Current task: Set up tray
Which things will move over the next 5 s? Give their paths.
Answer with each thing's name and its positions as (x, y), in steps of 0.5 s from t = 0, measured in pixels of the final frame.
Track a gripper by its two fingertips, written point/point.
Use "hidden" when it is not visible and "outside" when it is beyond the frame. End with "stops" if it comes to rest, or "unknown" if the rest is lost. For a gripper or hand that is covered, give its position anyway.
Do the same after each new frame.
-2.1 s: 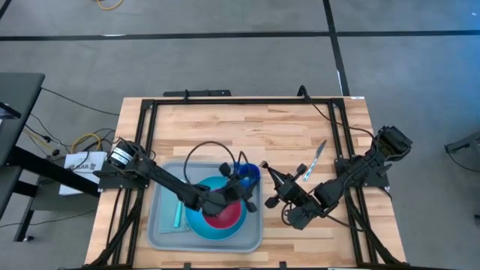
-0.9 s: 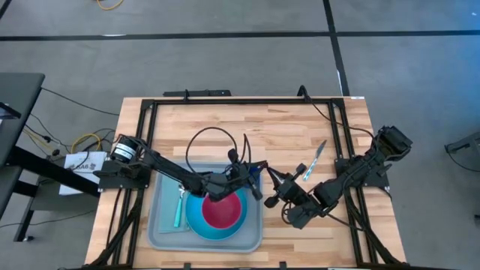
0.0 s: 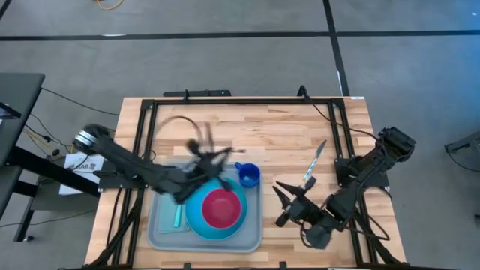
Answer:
teal-handled fork: (231, 151) (177, 180) (167, 201) (173, 209) (176, 208) (176, 208) (170, 207) (167, 207) stops
teal-handled spoon: (179, 203) (179, 203) (180, 205) (181, 205) (180, 205) (180, 205) (176, 208) (174, 208) (174, 209) (171, 211) (170, 212)
light teal napkin: (174, 204) (174, 204) (174, 206) (175, 208) (175, 208) (174, 208) (169, 208) (167, 208) (167, 209) (165, 210) (163, 211)
robot's left gripper: (233, 147)/(233, 147) (173, 163)/(173, 163) (172, 184)/(172, 184) (178, 190)/(178, 190) (178, 188)/(178, 188) (178, 187)/(178, 187) (174, 184)/(174, 184) (171, 185)/(172, 186) (168, 191)/(169, 192) (168, 191)/(169, 191) (172, 197)/(172, 197)

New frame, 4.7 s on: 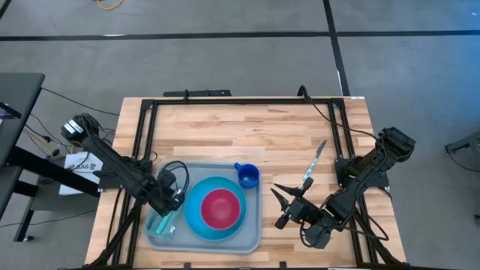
teal-handled fork: (165, 205) (164, 205) (164, 205) (164, 205) (164, 205) (164, 205) (164, 205) (164, 205) (170, 207) (176, 208) (176, 208)
teal-handled spoon: (170, 212) (169, 212) (169, 212) (169, 212) (169, 212) (169, 212) (169, 212) (169, 212) (175, 213) (184, 211) (184, 210)
light teal napkin: (164, 211) (163, 211) (163, 211) (163, 211) (163, 211) (163, 211) (163, 211) (163, 211) (169, 213) (179, 212) (179, 211)
pink bowl: (221, 209) (221, 209) (221, 209) (221, 209) (221, 209) (221, 209) (221, 209) (221, 209) (225, 209) (235, 207) (235, 207)
robot's left gripper: (171, 194)/(171, 194) (174, 199)/(174, 199) (171, 196)/(171, 196) (167, 195)/(168, 196) (172, 203)/(172, 203) (179, 218)/(179, 218) (176, 219)/(176, 219) (172, 220)/(172, 220) (181, 224)/(181, 224) (191, 216)/(191, 216) (189, 217)/(189, 217)
robot's right gripper: (271, 188)/(274, 184) (271, 188)/(274, 184) (271, 188)/(274, 184) (270, 182)/(272, 179) (268, 177)/(271, 173) (268, 175)/(270, 171) (265, 179)/(267, 176) stops

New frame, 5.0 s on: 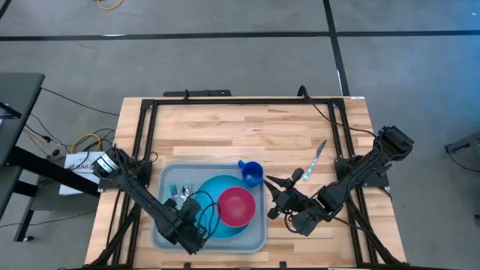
knife with patterned handle: (314, 160) (314, 160) (314, 160) (314, 160) (314, 160) (314, 160) (313, 160) (312, 157) (310, 156) (304, 164) (292, 167)
robot's left gripper: (189, 217)/(189, 217) (209, 203)/(209, 203) (220, 185)/(221, 187) (224, 165)/(227, 169) (224, 163)/(228, 167) (224, 163)/(228, 167) (224, 164)/(227, 168) (224, 164)/(227, 168) (224, 164)/(227, 168) (224, 164)/(227, 168) (219, 182)/(221, 187)
robot's right gripper: (264, 180)/(266, 176) (275, 192)/(277, 188) (304, 170)/(307, 167) (311, 161)/(315, 161) (316, 162)/(319, 162) (317, 163)/(320, 163) (311, 158)/(315, 159) (310, 159)/(314, 160) (310, 158)/(311, 158) (304, 165)/(305, 165) (295, 173)/(296, 172)

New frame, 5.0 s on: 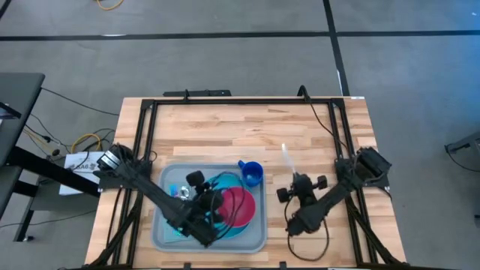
knife with patterned handle: (292, 167) (267, 177) (253, 175) (243, 175) (243, 175) (244, 174) (244, 174) (243, 172) (241, 172) (239, 182) (232, 194)
robot's left gripper: (219, 182)/(221, 187) (198, 210)/(201, 215) (205, 201)/(209, 206) (218, 182)/(222, 186) (242, 222)/(244, 229) (237, 188)/(241, 194) (213, 160)/(217, 163) (213, 163)/(218, 166) (222, 184)/(224, 189) (225, 200)/(224, 204) (230, 196)/(229, 201)
robot's right gripper: (295, 173)/(296, 172) (272, 183)/(273, 182) (257, 182)/(258, 181) (252, 183)/(253, 182) (253, 182)/(253, 181) (253, 181)/(254, 180) (254, 180)/(255, 179) (253, 179)/(254, 178) (252, 178)/(253, 177) (251, 186)/(252, 185) (239, 195)/(239, 194)

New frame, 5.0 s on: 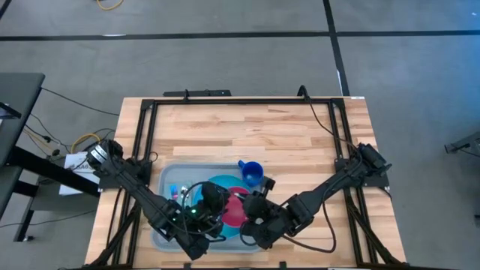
knife with patterned handle: (233, 194) (229, 197) (226, 200) (224, 202) (222, 202) (216, 204) (211, 205) (178, 218) (154, 218) (153, 211) (162, 208)
robot's left gripper: (230, 196)/(229, 201) (226, 196)/(225, 203) (224, 189)/(223, 196) (223, 192)/(223, 194) (223, 195)/(223, 195) (223, 199)/(223, 199) (202, 199)/(202, 199) (165, 222)/(165, 222) (146, 200)/(146, 200) (146, 212)/(146, 212) (154, 210)/(154, 210)
robot's right gripper: (239, 195)/(240, 194) (235, 195)/(236, 194) (232, 203)/(232, 202) (230, 204)/(231, 202) (230, 206)/(231, 202) (229, 201)/(230, 199) (236, 193)/(236, 193) (244, 201)/(244, 201) (245, 200)/(245, 200) (244, 196)/(244, 196) (244, 193)/(244, 193)

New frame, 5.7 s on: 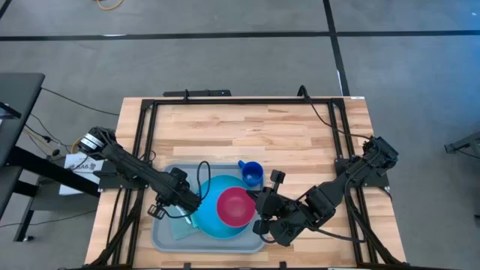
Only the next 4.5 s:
robot's left gripper: (166, 195)/(165, 197) (172, 186)/(168, 193) (164, 195)/(164, 199) (187, 208)/(187, 209) (179, 215)/(179, 215) (173, 211)/(173, 211) (160, 200)/(160, 200) (171, 201)/(171, 201) (181, 169)/(181, 169) (165, 137)/(165, 137)
robot's right gripper: (247, 191)/(247, 191) (248, 191)/(248, 191) (253, 187)/(253, 187) (262, 190)/(262, 190) (263, 190)/(263, 190) (262, 189)/(262, 189) (263, 188)/(263, 188) (265, 179)/(265, 179) (300, 171)/(300, 171) (321, 149)/(321, 149)

